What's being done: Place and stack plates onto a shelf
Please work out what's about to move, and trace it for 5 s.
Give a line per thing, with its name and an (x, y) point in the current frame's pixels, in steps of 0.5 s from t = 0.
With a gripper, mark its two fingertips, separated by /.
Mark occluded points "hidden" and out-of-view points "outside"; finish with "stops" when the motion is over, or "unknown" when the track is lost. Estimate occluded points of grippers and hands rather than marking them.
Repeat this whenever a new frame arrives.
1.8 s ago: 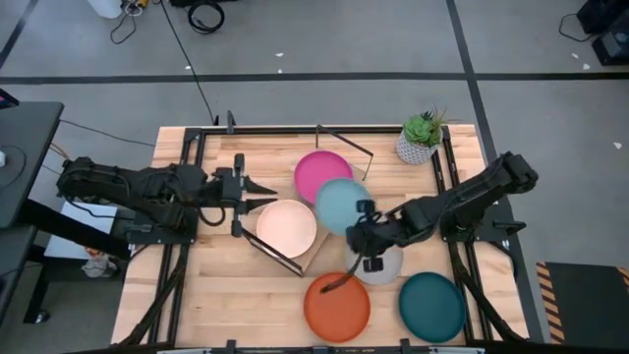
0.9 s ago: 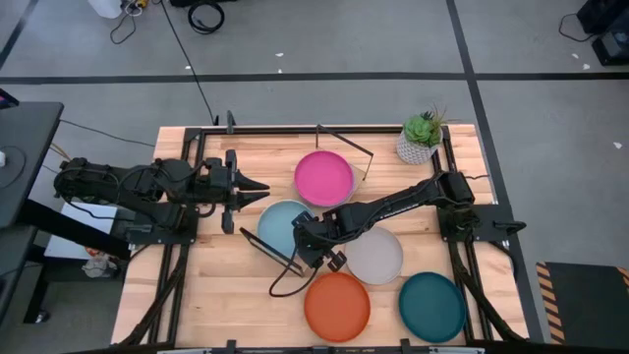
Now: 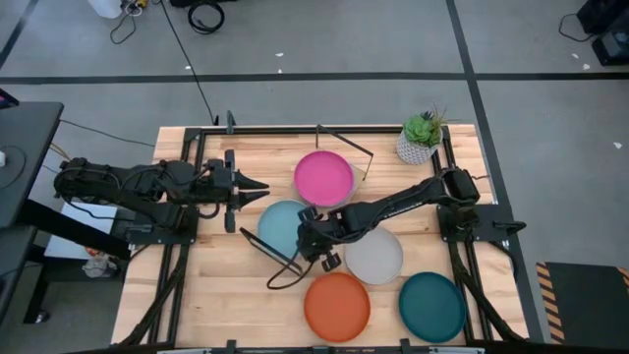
grey plate: (374, 256) (374, 256) (374, 256) (374, 256) (374, 256) (353, 243) (333, 230) (313, 217) (303, 222) (293, 226) (291, 227)
robot's right gripper: (308, 247)/(305, 241) (314, 245)/(313, 239) (353, 256)/(351, 250) (364, 238)/(363, 229) (371, 235)/(371, 226) (377, 224)/(377, 223) (358, 204)/(358, 204) (323, 188)/(323, 188) (302, 196)/(303, 195) (306, 204)/(306, 200) (312, 218)/(313, 214)

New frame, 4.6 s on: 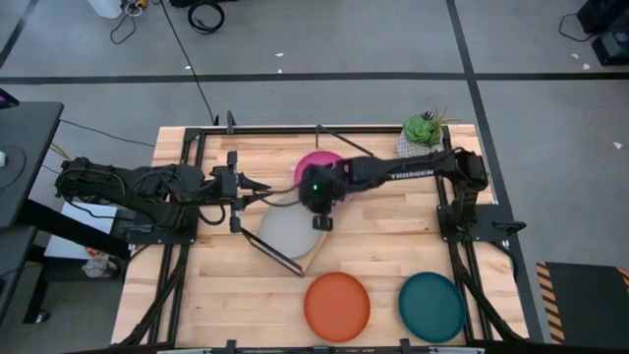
orange plate: (337, 307) (337, 307) (337, 307) (337, 307) (337, 307) (342, 289) (348, 267) (342, 235) (333, 201) (325, 175) (322, 178)
robot's right gripper: (308, 208)/(309, 204) (312, 217)/(312, 213) (325, 237)/(325, 232) (342, 268)/(342, 261) (346, 279)/(347, 268) (349, 274)/(350, 271) (357, 242)/(357, 242) (349, 192)/(349, 192) (345, 155)/(345, 155) (341, 158)/(344, 154) (335, 157)/(338, 152)

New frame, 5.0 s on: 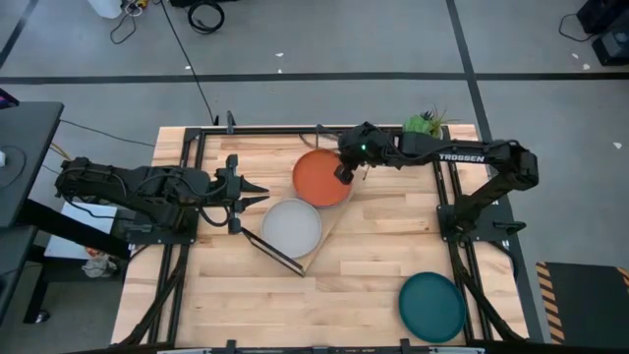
dark teal plate: (431, 307) (431, 307) (431, 307) (429, 306) (419, 304) (408, 302) (376, 272) (333, 200) (327, 186) (322, 175) (322, 177)
robot's left gripper: (269, 192)/(270, 197) (272, 192)/(273, 197) (278, 195)/(279, 200) (278, 195)/(278, 200) (278, 196)/(278, 201) (278, 196)/(278, 201) (277, 197)/(277, 202) (277, 197)/(277, 202) (277, 197)/(277, 202) (275, 200)/(275, 204) (277, 206)/(277, 210)
robot's right gripper: (335, 157)/(338, 152) (324, 184)/(326, 179) (338, 232)/(338, 226) (393, 281)/(391, 275) (407, 288)/(405, 281) (409, 286)/(407, 283) (380, 243)/(380, 243) (354, 182)/(354, 182) (340, 154)/(340, 153) (337, 156)/(339, 152) (344, 164)/(348, 156)

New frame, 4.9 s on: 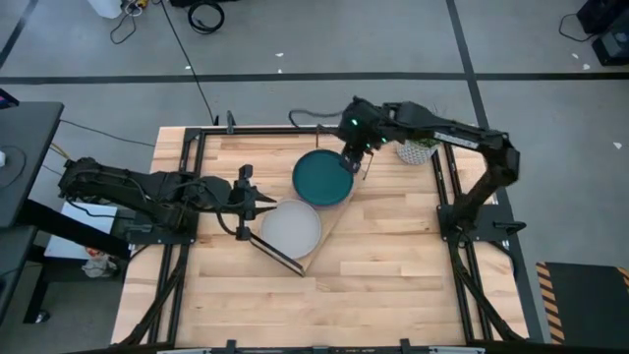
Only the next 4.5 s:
robot's left gripper: (277, 203)/(277, 208) (260, 203)/(259, 208) (248, 202)/(247, 206) stops
robot's right gripper: (341, 156)/(346, 148) (352, 196)/(355, 188) (367, 209)/(369, 201) (381, 200)/(382, 196) (385, 197)/(386, 194) stops

